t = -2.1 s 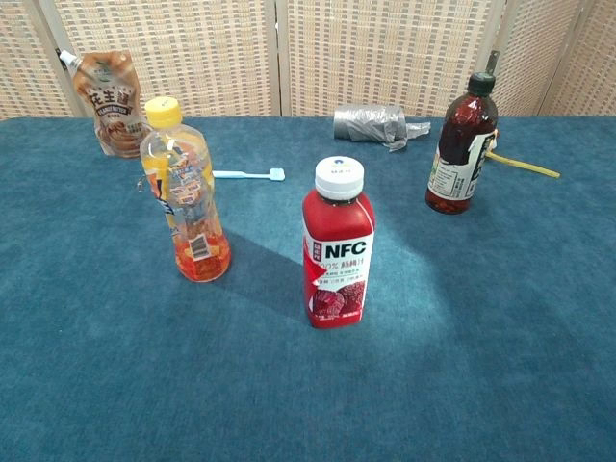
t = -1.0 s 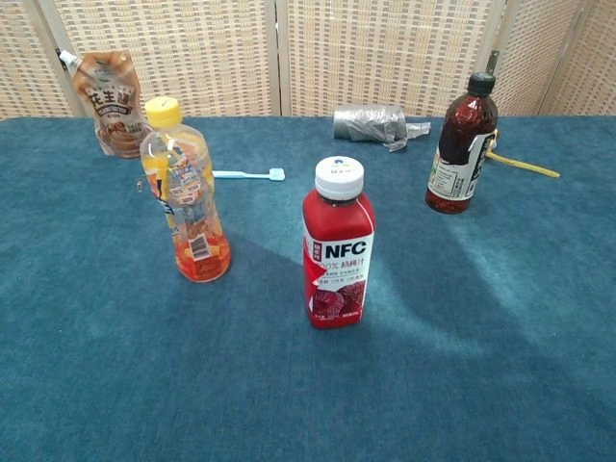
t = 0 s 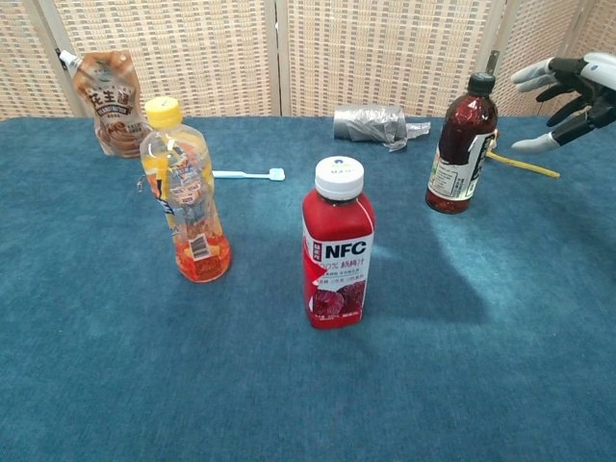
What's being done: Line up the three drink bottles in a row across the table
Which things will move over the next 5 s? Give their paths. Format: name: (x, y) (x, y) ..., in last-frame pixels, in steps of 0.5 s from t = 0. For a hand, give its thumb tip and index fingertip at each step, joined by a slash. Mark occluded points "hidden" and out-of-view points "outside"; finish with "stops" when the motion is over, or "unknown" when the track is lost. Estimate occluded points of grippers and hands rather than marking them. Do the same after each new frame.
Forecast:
dark tea bottle with black cap: (462, 146) (462, 146) (460, 146) (458, 148) (453, 143) (494, 187) (497, 214) (496, 235) (496, 247) stops
right robot hand: (514, 146)/(513, 79) (461, 155)/(460, 94) (449, 160)/(449, 101) (445, 162)/(449, 107) (439, 165)/(436, 109) (481, 215)/(465, 149) (485, 245)/(465, 179) (487, 268)/(461, 199) (495, 280)/(454, 193) (528, 266)/(474, 144) (602, 235)/(539, 122)

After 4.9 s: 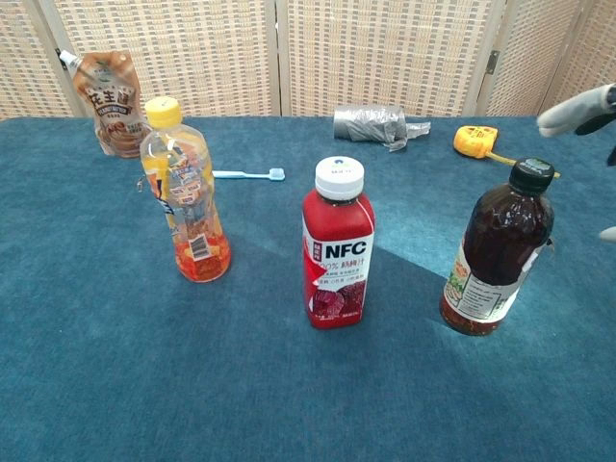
clear bottle with yellow cap: (185, 192) (185, 192) (185, 192) (185, 192) (185, 192) (185, 192) (186, 191) (190, 191) (186, 188) (162, 173) (135, 176)
left robot hand: outside outside (22, 244)/(40, 139) (85, 219)/(93, 127) (124, 211)/(132, 137) (155, 209)/(160, 141) (172, 207)/(176, 144) (184, 202)/(179, 145) (178, 192)/(169, 138) (149, 180)/(143, 121) (117, 189)/(113, 120)

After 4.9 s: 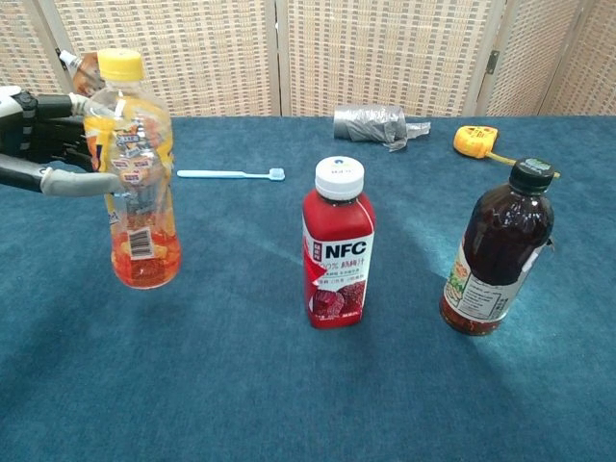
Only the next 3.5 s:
clear bottle with yellow cap: (135, 170) (136, 199) (155, 210) (162, 214) (162, 229) (159, 237) (138, 243) (130, 247)
left robot hand: (117, 183)/(113, 115) (116, 212)/(116, 140) (138, 225)/(137, 153) (147, 229)/(144, 159) (149, 244)/(147, 175) (145, 255)/(142, 186) (120, 268)/(116, 178) (87, 304)/(94, 191)

